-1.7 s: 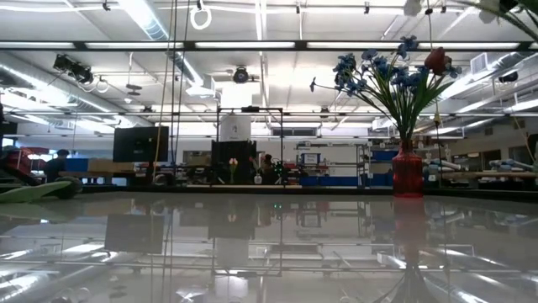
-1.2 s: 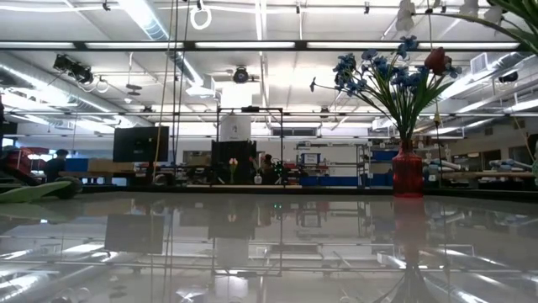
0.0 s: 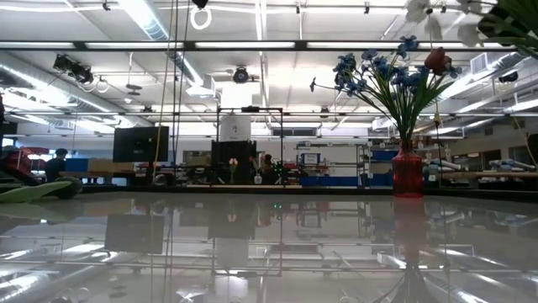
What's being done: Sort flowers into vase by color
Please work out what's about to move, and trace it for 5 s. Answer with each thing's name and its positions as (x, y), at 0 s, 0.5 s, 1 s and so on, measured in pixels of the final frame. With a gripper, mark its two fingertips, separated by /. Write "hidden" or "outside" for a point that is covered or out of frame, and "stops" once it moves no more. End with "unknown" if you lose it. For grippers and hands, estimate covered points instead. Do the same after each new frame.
tulip with green stem and leaves: (39, 190) (39, 190) (39, 190) (39, 190) (39, 191) (42, 192) (151, 137) hidden hidden hidden hidden
robot's left gripper: outside outside (188, 63)/(204, 56) (81, 151)/(96, 154) (25, 195)/(44, 201) (32, 203)/(37, 204) (151, 144)/(151, 144) outside outside outside outside

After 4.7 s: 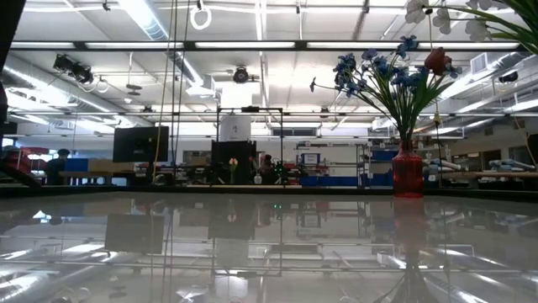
robot's left gripper: outside outside outside (240, 15)/(246, 3) (175, 61)/(182, 48) (175, 23)/(178, 7) outside outside stops

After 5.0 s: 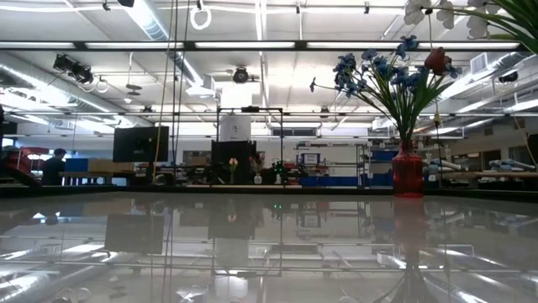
robot's left gripper: outside outside outside outside outside outside outside outside outside outside (174, 17)/(175, 14)

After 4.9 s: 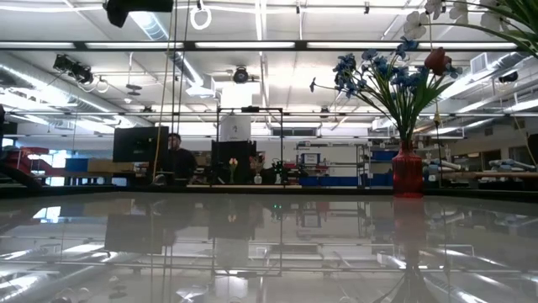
white flower bunch with green leaves: (488, 20) (488, 20) (488, 20) (488, 20) (488, 20) (488, 20) (488, 20) (488, 20) (491, 19) (493, 16) (503, 13)
robot's left gripper: (174, 12)/(175, 7) (185, 27)/(185, 27) (218, 27)/(218, 27) (213, 18)/(213, 18) (213, 18)/(213, 18) (211, 22)/(211, 22) (192, 47)/(192, 47) (179, 76)/(179, 76) (176, 89)/(176, 89) (174, 94)/(174, 94) (171, 107)/(171, 107)
robot's right gripper: outside outside outside outside outside outside (473, 7)/(473, 8) (450, 32)/(449, 33) (434, 49)/(434, 50) (434, 60)/(434, 60) (428, 81)/(428, 81)

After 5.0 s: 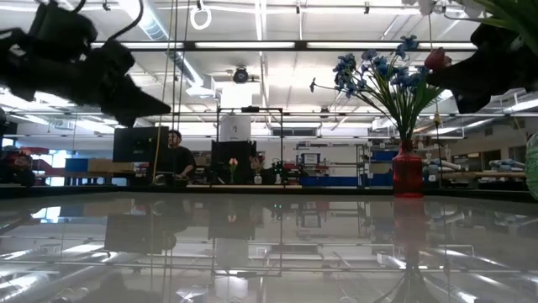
robot's left gripper: (171, 107)/(171, 107) (167, 113)/(167, 113) (167, 110)/(167, 110) (167, 110)/(167, 110) (157, 82)/(157, 81) (137, 88)/(137, 88) (140, 92)/(140, 92) stops

